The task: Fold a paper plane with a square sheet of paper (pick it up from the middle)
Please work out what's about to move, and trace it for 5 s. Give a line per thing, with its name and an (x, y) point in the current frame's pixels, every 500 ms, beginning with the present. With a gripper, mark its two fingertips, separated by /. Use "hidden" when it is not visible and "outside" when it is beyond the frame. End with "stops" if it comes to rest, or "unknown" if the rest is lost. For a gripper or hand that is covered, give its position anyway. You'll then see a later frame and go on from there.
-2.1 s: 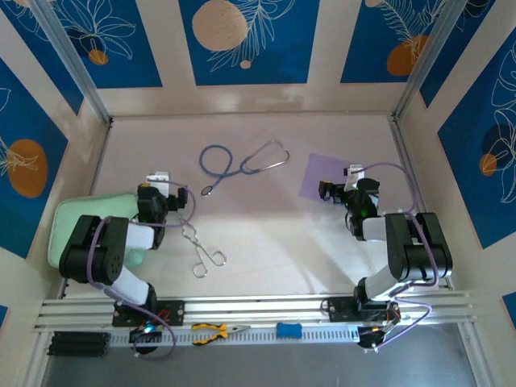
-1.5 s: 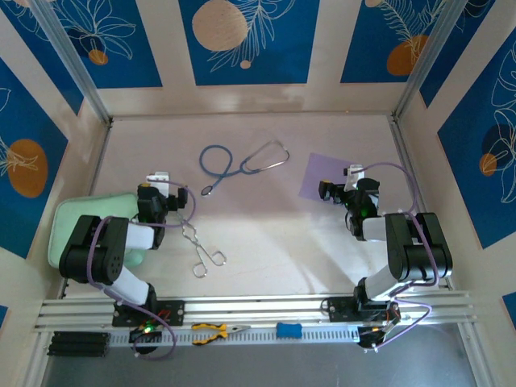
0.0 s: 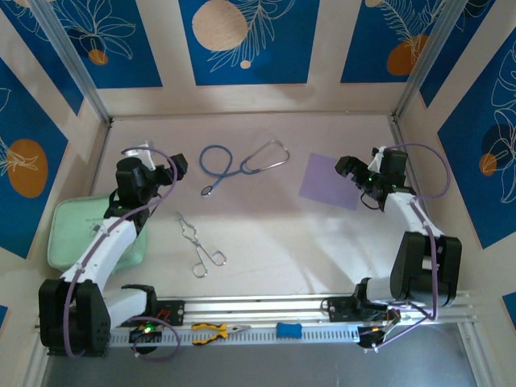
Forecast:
purple square paper sheet: (332, 181) (331, 185) (330, 189) (329, 192) (329, 192) (322, 199) (304, 215) (288, 227) (282, 229) stops
robot's left gripper: (154, 162)/(180, 156) (205, 183)/(225, 179) (217, 198)/(238, 197) (213, 197)/(234, 197) (201, 202)/(223, 198) (201, 201)/(222, 198) (201, 201)/(223, 200) (204, 203)/(225, 201) (209, 205)/(229, 204) (226, 203)/(246, 204) (260, 211)/(283, 215)
robot's right gripper: (339, 165)/(359, 179) (328, 165)/(345, 181) (317, 176)/(338, 191) (304, 200)/(327, 212) (303, 191)/(326, 204) (301, 197)/(324, 209) (271, 235)/(297, 239) (279, 218)/(304, 226) (271, 223)/(295, 230) (289, 215)/(312, 227) (325, 214)/(346, 233)

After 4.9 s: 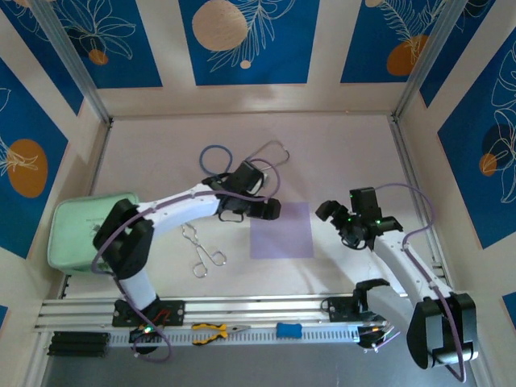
purple square paper sheet: (281, 231) (281, 231) (278, 230) (266, 230) (261, 230) (261, 230) (261, 230) (261, 229) (260, 227) (266, 224) (272, 222)
robot's left gripper: (252, 210)/(275, 213) (274, 222)/(297, 226) (270, 229)/(292, 233) (252, 227)/(275, 234) (249, 220)/(273, 226) (247, 220)/(272, 224) (250, 223)/(274, 227) (250, 223)/(274, 227) (251, 223)/(273, 226) (257, 224)/(269, 226) (266, 218)/(274, 219)
robot's right gripper: (322, 214)/(343, 233) (329, 218)/(348, 238) (325, 221)/(344, 239) (311, 225)/(335, 238) (310, 225)/(336, 238) (310, 223)/(335, 236) (309, 224)/(335, 236) (309, 225)/(334, 238) (309, 225)/(334, 238) (309, 225)/(334, 238) (311, 221)/(335, 236)

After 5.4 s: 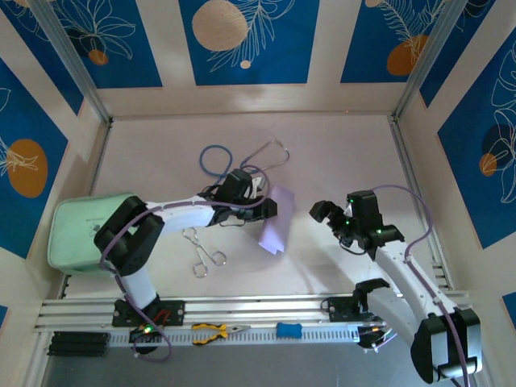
purple square paper sheet: (277, 219) (277, 222) (278, 224) (277, 226) (276, 228) (275, 228) (275, 228) (272, 230) stops
robot's left gripper: (273, 214)/(278, 213) (280, 213)/(284, 211) (275, 219)/(279, 216) (272, 220)/(277, 217) (271, 223)/(276, 220) (267, 226)/(273, 223) (266, 225)/(275, 221) (256, 225)/(267, 223) stops
robot's right gripper: (314, 213)/(334, 229) (310, 210)/(325, 224) (307, 208)/(321, 222) (302, 211)/(316, 225) (302, 212)/(316, 226) (302, 214)/(317, 229) (303, 214)/(318, 229) (301, 214)/(316, 230) (298, 216)/(313, 232) stops

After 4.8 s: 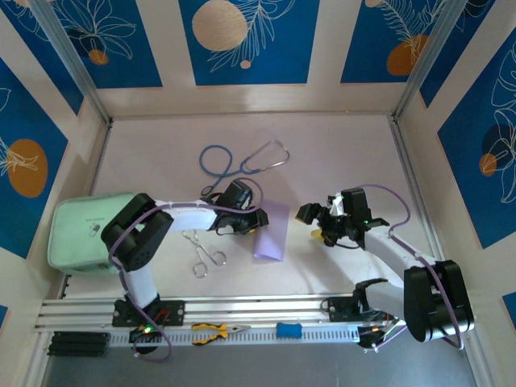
robot's right gripper: (297, 217)/(312, 233) (296, 219)/(310, 233) (292, 222)/(303, 233) (295, 222)/(302, 229) (292, 228)/(293, 229) (282, 231)/(283, 231) stops

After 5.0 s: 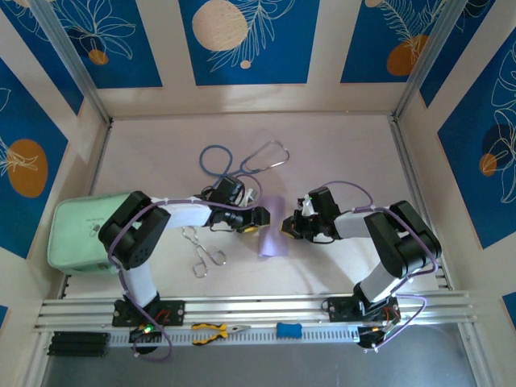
robot's right gripper: (281, 230)/(281, 230) (281, 230)/(281, 230) (281, 230)/(281, 230) (281, 230)/(281, 230) (281, 230)/(281, 230) (281, 230)/(281, 230) (281, 230)/(282, 230) (291, 209)/(293, 211) (307, 217)/(310, 219) (305, 221)/(308, 223) (303, 224)/(305, 226)

